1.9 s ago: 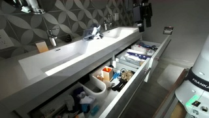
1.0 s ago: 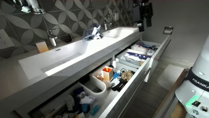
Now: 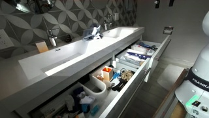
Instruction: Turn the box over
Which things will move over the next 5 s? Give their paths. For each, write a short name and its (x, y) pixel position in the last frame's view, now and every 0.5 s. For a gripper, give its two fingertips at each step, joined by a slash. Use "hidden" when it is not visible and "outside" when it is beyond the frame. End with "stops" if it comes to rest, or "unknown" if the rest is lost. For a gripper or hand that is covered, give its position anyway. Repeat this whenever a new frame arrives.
gripper: (170, 6)/(158, 9) (168, 8)/(157, 10) (168, 9)/(156, 11) (164, 20)/(154, 25) (158, 33)/(150, 38) (154, 38)/(148, 44) (152, 39)/(145, 44) (145, 44)/(140, 50) (144, 49)/(140, 55) (142, 50)/(137, 57) (140, 50)/(136, 57)

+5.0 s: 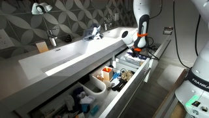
blue and purple box: (138, 56) (138, 56) (138, 55) (138, 55) (139, 52) (139, 51) (138, 51) (137, 51) (138, 51) (139, 50) (141, 49)
gripper: (140, 50)/(136, 57) (140, 50)/(136, 56) (139, 52)/(137, 56) (139, 52)/(137, 54) (138, 50)/(138, 52) (138, 49)/(137, 51) (136, 52)/(136, 53) (135, 51)/(135, 52) (134, 50)/(134, 50) (139, 43)/(139, 43) (139, 46)/(138, 46)

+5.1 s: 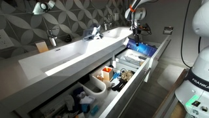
blue and purple box: (141, 49) (139, 53) (137, 58) stops
gripper: (138, 47)/(138, 47) (137, 49)/(136, 48) (136, 47)/(134, 47) (135, 46)/(133, 48) (138, 48)/(136, 51) (142, 46)/(140, 49) (140, 47)/(138, 50) (137, 55)/(134, 58) (133, 60)/(133, 61) (133, 61)/(133, 61) (134, 59)/(134, 59)

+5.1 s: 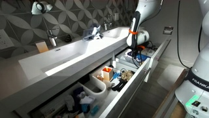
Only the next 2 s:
gripper: (134, 59)/(134, 59) (135, 58)/(135, 58) (137, 57)/(137, 57) (136, 56)/(136, 56) (139, 50)/(138, 52)

